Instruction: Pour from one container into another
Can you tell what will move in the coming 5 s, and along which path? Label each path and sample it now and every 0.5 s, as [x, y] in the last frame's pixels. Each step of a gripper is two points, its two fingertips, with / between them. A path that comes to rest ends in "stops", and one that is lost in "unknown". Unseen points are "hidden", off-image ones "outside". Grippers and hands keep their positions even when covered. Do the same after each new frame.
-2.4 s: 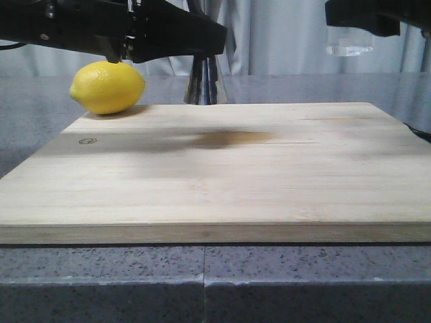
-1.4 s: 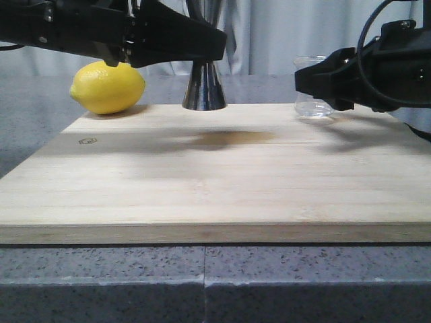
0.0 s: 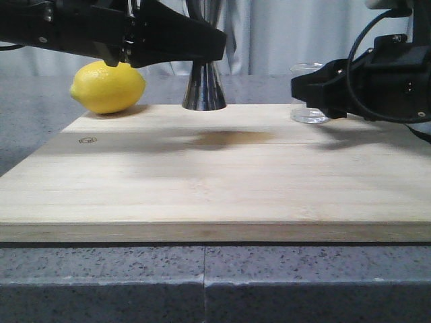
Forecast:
steel double-cone jigger: [204, 42] [204, 42] [204, 42] [204, 42] [204, 42] [204, 42] [204, 42] [200, 41] [182, 38] [168, 37] [168, 45]
robot's left gripper: [221, 44]/[223, 45] [221, 44]/[223, 45] [221, 44]/[223, 45] [221, 44]/[223, 45] [221, 44]/[223, 45] [221, 44]/[223, 45] [221, 44]/[223, 45] [221, 44]/[223, 45] [184, 43]/[186, 43] [184, 53]/[186, 53] [184, 53]/[186, 54]
robot's right gripper: [295, 88]/[319, 83] [295, 88]/[319, 83] [294, 88]/[320, 83] [291, 98]/[322, 91] [289, 93]/[323, 86] [291, 81]/[329, 74] [309, 81]/[349, 74] [360, 16]/[408, 9] outside outside outside

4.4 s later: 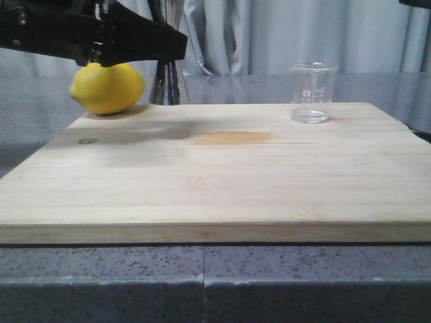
steel double-cone jigger: [168, 36] [168, 42] [166, 59] [176, 60] [179, 59] [177, 72] [175, 80] [175, 81] stops
robot's left gripper: [184, 47]/[185, 47] [184, 53]/[186, 54] [181, 70]/[183, 70] [194, 68]/[196, 69] [195, 64]/[197, 65] [191, 79]/[193, 82] [189, 90]/[191, 93] stops

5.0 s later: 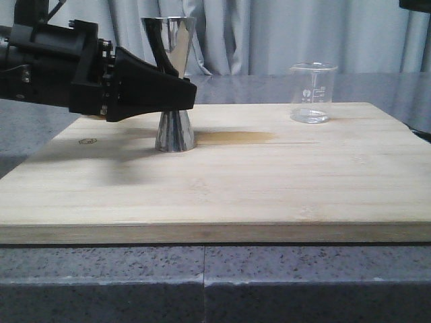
robot's left gripper: [189, 90]/[192, 96] [189, 88]/[193, 98] [187, 88]/[193, 98] [169, 82]/[172, 89] [162, 98]/[163, 104] [100, 50]/[101, 50] outside outside outside stops

